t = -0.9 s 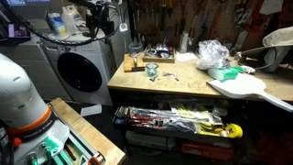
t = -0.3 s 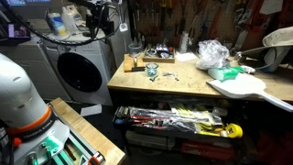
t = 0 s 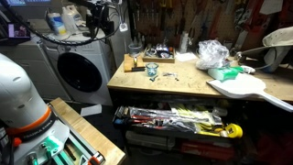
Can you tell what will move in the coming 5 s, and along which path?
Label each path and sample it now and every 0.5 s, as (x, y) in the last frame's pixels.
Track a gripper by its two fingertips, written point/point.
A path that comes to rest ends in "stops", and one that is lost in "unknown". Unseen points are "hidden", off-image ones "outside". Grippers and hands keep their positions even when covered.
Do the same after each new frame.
small yellow and black hand tool: (135, 61) (135, 61) (135, 61) (135, 61) (135, 61) (135, 61) (135, 61) (135, 60) (130, 56) (132, 54) (137, 71)
gripper: (107, 44)/(94, 39) (112, 42)/(98, 39) (125, 42)/(110, 42) (131, 47)/(116, 47) (136, 52)/(122, 52) (140, 56)/(128, 56) (138, 58)/(131, 58) (137, 58)/(133, 58) (133, 54)/(130, 54) (137, 50)/(133, 49) (142, 68)/(138, 66)

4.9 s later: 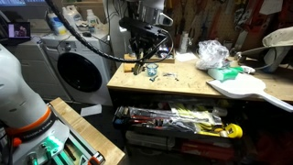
small yellow and black hand tool: (137, 68) (136, 90) (136, 95) (139, 103) (142, 112) (142, 115) (140, 116) (138, 118) (138, 118) (141, 121) (143, 123)
gripper: (143, 64)/(139, 63) (141, 89)/(137, 86) (141, 92)/(137, 89) (143, 106)/(139, 103) (146, 111)/(142, 109) (147, 115)/(144, 113) (143, 115)/(139, 113) (140, 118)/(137, 116) (142, 115)/(139, 113) (144, 118)/(139, 114) (155, 118)/(143, 110)

